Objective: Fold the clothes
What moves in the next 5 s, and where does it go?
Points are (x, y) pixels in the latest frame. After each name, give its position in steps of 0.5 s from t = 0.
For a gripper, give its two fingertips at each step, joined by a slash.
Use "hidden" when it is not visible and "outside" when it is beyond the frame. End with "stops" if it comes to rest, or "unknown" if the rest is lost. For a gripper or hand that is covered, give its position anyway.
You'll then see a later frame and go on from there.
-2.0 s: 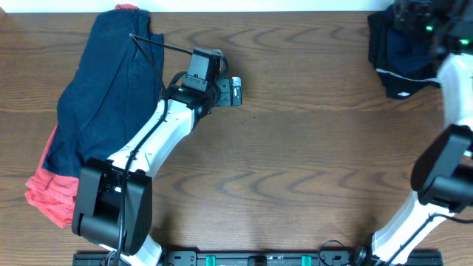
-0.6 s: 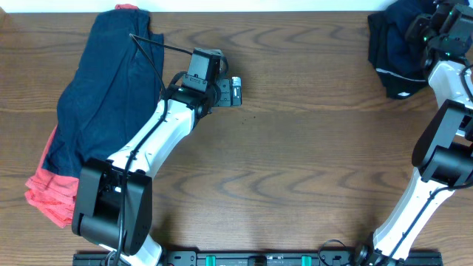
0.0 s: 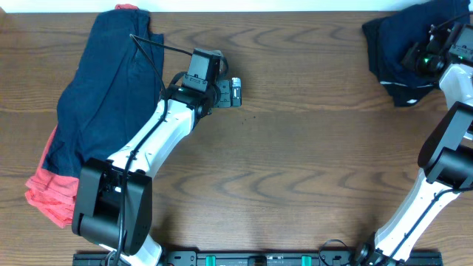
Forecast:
folded navy shorts: (423, 41) (422, 42) (421, 43) (422, 45) (414, 44) (405, 43) (401, 41) (402, 41) (403, 40) stops
folded black garment with white trim: (414, 58) (414, 58) (414, 58) (414, 58) (406, 56) (397, 54) stops
robot's right gripper: (408, 57)/(408, 57) (406, 44)/(419, 50) outside (413, 29)/(442, 42) (410, 33)/(440, 45) (391, 28)/(417, 45) (394, 23)/(418, 42) (404, 24)/(428, 43) (402, 21)/(427, 38) outside/(405, 8) (358, 35)/(358, 35)

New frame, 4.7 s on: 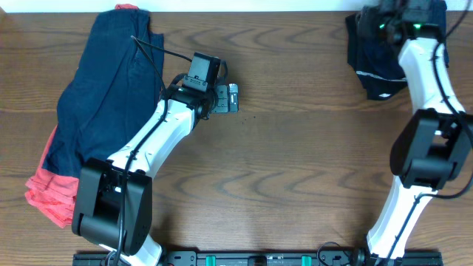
robot's right gripper: (358, 21)/(368, 22) (354, 41)/(354, 41) (356, 43)/(356, 43) (363, 36)/(363, 36) (370, 35)/(370, 35) (358, 13)/(392, 14) outside (357, 2)/outside (351, 24)/(389, 23) (320, 48)/(361, 37) (323, 107)/(363, 97)

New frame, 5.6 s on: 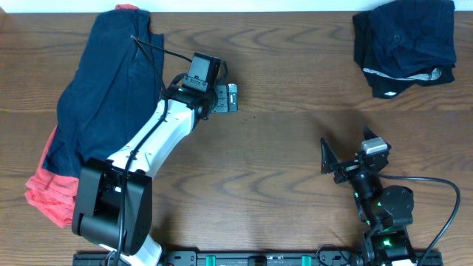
robot's left gripper: (200, 97)/(233, 96) (200, 97)/(233, 96) (200, 97)/(233, 96) (200, 97)/(233, 96) (200, 97)/(233, 96) (198, 102)/(231, 102) (192, 91)/(226, 98) (154, 112)/(191, 114) (130, 150)/(166, 145) (127, 156)/(163, 151) (119, 152)/(156, 147)
robot's right gripper: (323, 138)/(361, 127) (322, 148)/(360, 138) (321, 157)/(357, 147) stops

